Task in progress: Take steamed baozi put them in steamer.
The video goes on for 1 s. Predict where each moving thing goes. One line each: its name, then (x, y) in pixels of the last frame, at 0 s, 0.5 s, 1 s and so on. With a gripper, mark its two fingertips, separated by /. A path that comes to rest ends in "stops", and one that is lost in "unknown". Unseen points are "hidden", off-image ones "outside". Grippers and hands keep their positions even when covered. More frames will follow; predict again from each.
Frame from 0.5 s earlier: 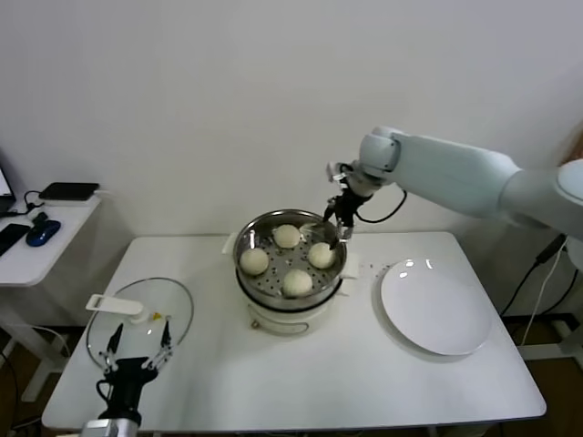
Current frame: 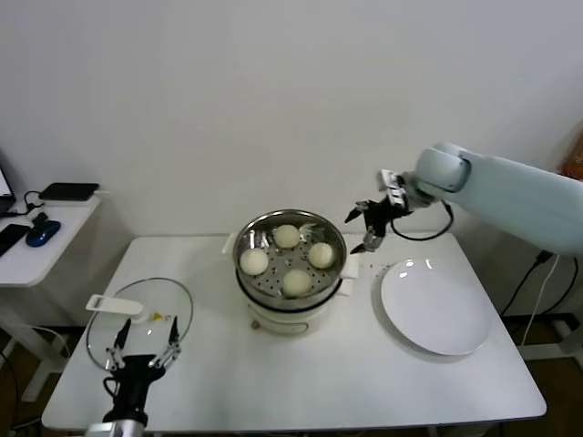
robot's left gripper: (125, 317)/(171, 315) (135, 319)/(180, 317) (139, 324)/(185, 323)
robot's right gripper: (344, 220)/(348, 250) (372, 222)/(365, 255) (380, 211)/(357, 238)

